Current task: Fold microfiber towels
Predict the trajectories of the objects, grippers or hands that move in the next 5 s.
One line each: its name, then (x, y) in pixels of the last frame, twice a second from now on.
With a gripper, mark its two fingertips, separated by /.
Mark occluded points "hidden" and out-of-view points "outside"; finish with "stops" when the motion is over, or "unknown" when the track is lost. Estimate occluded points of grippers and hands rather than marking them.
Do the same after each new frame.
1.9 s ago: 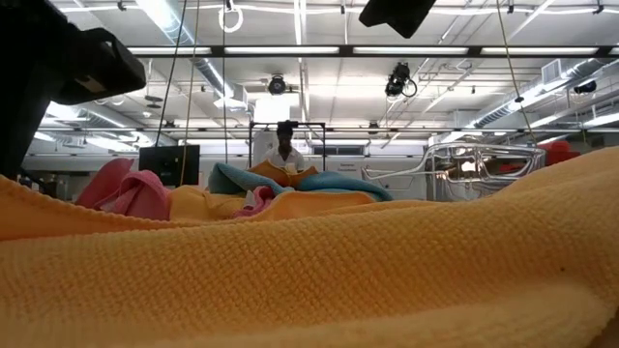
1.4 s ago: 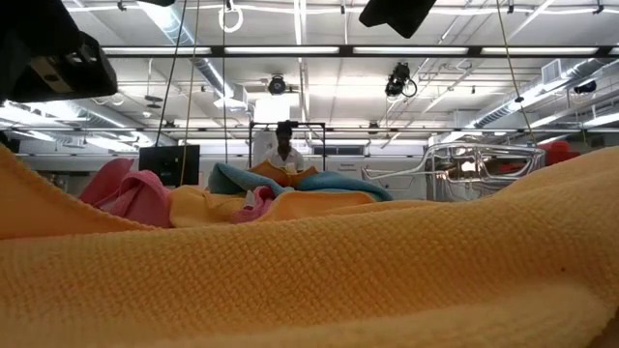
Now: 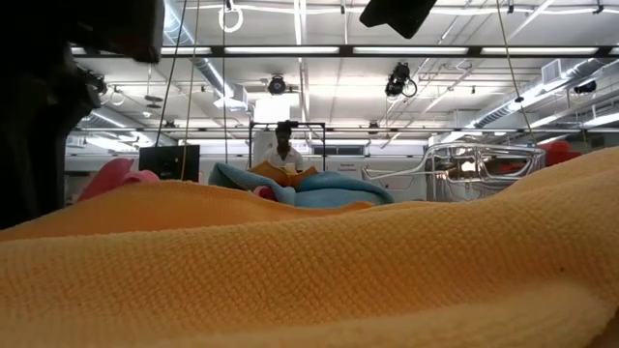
orange microfiber towel: (314, 259) (320, 261) (324, 263) (324, 263) (324, 263) (326, 261) (330, 255) (333, 245) (335, 237) (337, 233) (337, 230)
robot's left gripper: (37, 246)/(9, 261) outside outside (92, 88)/(79, 39) (108, 97)/(96, 56) (101, 96)/(88, 56) (105, 93)/(92, 50) (248, 91)/(255, 56) (331, 99)/(346, 57) (376, 123)/(386, 74) (373, 134)/(379, 85)
robot's right gripper: outside/(367, 23) outside/(371, 19) outside/(412, 31) (440, 132)/(434, 159) (401, 218)/(410, 240) (381, 198)/(387, 224) (374, 202)/(375, 205) (384, 151)/(385, 153) (394, 139)/(394, 140) (395, 129)/(395, 131) (398, 130)/(398, 132)

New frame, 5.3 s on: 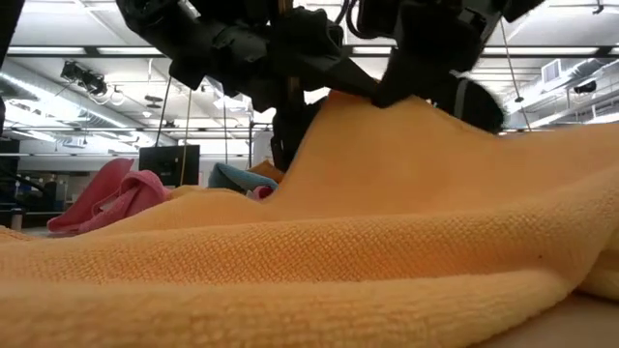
orange microfiber towel: (337, 227) (331, 227) (326, 226) (319, 228) (315, 230) (322, 225) (349, 210) (353, 194) (339, 192) (324, 190) (310, 189)
robot's left gripper: (373, 132)/(377, 91) (378, 110)/(379, 105) (374, 113)/(374, 109) (372, 123)/(372, 121) (368, 127)/(369, 122) (373, 118)/(374, 115) (369, 93)/(369, 92) (363, 94)/(363, 93) (327, 98)/(326, 95) (281, 95)/(279, 92) (251, 102)/(248, 97)
robot's right gripper: (377, 104)/(377, 106) (377, 106)/(376, 110) (454, 150)/(449, 175) (561, 190)/(551, 210) (550, 183)/(546, 189) (524, 166)/(524, 166) (495, 137)/(495, 137) (473, 124)/(473, 125) (437, 120)/(437, 120) (412, 100)/(412, 101) (395, 92)/(395, 93)

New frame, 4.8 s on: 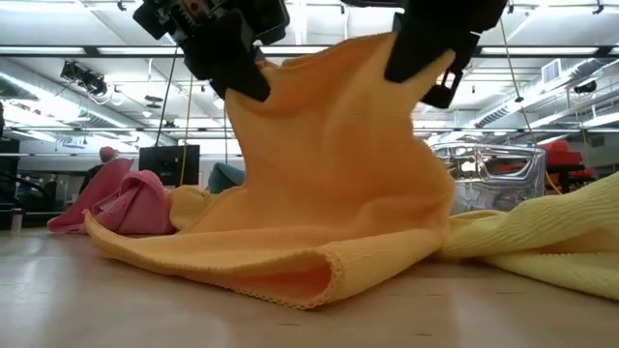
orange microfiber towel: (314, 189) (301, 194) (284, 215) (280, 218) (276, 232) (272, 247) (272, 250) (272, 251) (259, 251) (237, 251) (215, 251)
robot's left gripper: (269, 98)/(268, 97) (215, 105)/(213, 103) (192, 174)/(188, 173) (167, 191)/(135, 171) (194, 166)/(169, 137) (240, 232)/(236, 231) (257, 159)/(254, 150) (288, 186)/(281, 169) (256, 240)/(237, 227) (240, 217)/(229, 197) (228, 193)/(213, 171)
robot's right gripper: (399, 85)/(399, 86) (377, 110)/(377, 111) (372, 180)/(371, 184) (408, 142)/(389, 187) (364, 106)/(357, 142) (403, 223)/(403, 237) (410, 149)/(407, 175) (407, 183)/(411, 210) (412, 178)/(422, 212) (420, 171)/(426, 208) (410, 167)/(415, 204)

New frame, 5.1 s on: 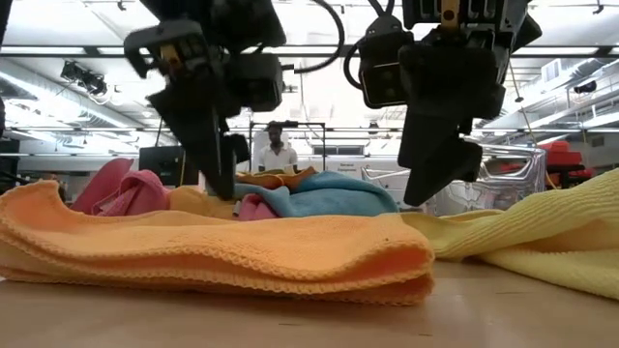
orange microfiber towel: (211, 251) (221, 254) (224, 259) (216, 266) (213, 269) (213, 269) (213, 269) (213, 269) (213, 269) (213, 268) (186, 195)
robot's left gripper: (225, 203)/(211, 183) (181, 245)/(158, 226) (141, 245)/(136, 240) (33, 257)/(3, 219) (112, 214)/(89, 168) (98, 167)/(80, 144) (65, 169)/(50, 130) (74, 232)/(60, 187) (76, 258)/(70, 225) (80, 236)/(79, 234) (152, 90)/(151, 84)
robot's right gripper: (409, 165)/(414, 202) (404, 160)/(411, 199) (344, 136)/(352, 169) (335, 130)/(335, 160) (304, 176)/(310, 204) (285, 170)/(289, 200) (280, 177)/(285, 202) (293, 196)/(294, 220) (317, 220)/(313, 236) (316, 225)/(316, 228) (311, 114)/(310, 115)

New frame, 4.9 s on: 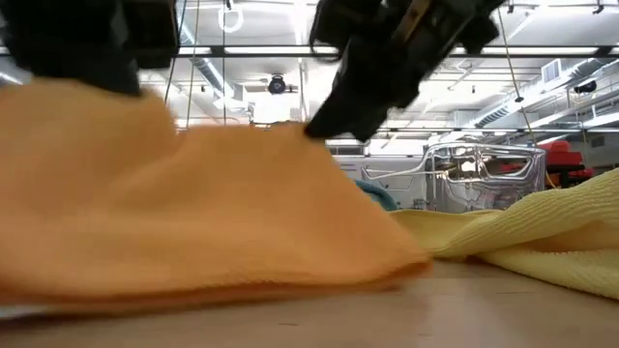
orange microfiber towel: (179, 208) (220, 137) (231, 145) (248, 182) (272, 250) (249, 264) (218, 270) (189, 275) (193, 274) (198, 273) (215, 251)
robot's left gripper: (141, 101)/(139, 95) (213, 38)/(212, 36) (184, 54)/(182, 53) (211, 141)/(201, 140) (169, 1)/outside (163, 164)/(111, 138) (316, 263)/(289, 275) (193, 266)/(207, 264) (198, 201)/(215, 189) (91, 151)/outside (101, 243)/outside
robot's right gripper: (310, 132)/(309, 133) (312, 77)/(312, 77) (352, 81)/(350, 80) (467, 119)/(463, 118) outside (512, 49)/(468, 80) outside/(531, 48) outside/(515, 36) outside/(496, 37) outside/(489, 22) outside/(481, 24)

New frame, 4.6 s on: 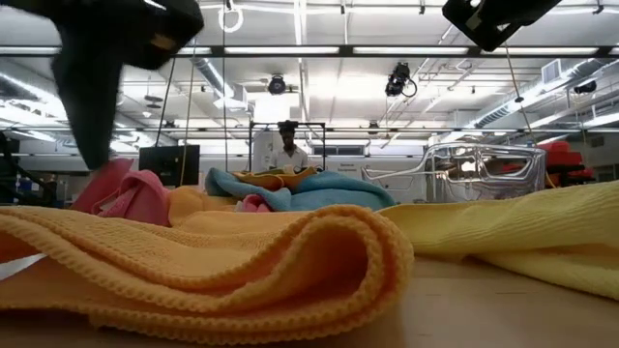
orange microfiber towel: (198, 273) (217, 248) (236, 223) (252, 210) (254, 238) (257, 246) (305, 247) (323, 185) (319, 172) (324, 179) (333, 179)
robot's left gripper: (97, 172)/outside (100, 249)/outside (54, 294)/(43, 298) (91, 122)/(88, 119) (117, 196)/(68, 188) (172, 282)/outside (162, 311)/(154, 316) (246, 182)/(244, 180) (276, 163)/(276, 159) (273, 171)/(273, 166) (211, 141)/(192, 99)
robot's right gripper: outside/(489, 22) outside/(476, 24) outside/(414, 10) outside/(345, 49) (490, 38)/(377, 96) (459, 6)/(371, 83) (484, 78)/(368, 110) (514, 116)/(386, 126) (414, 213)/(349, 183) (338, 199)/(313, 185) (402, 178)/(395, 179)

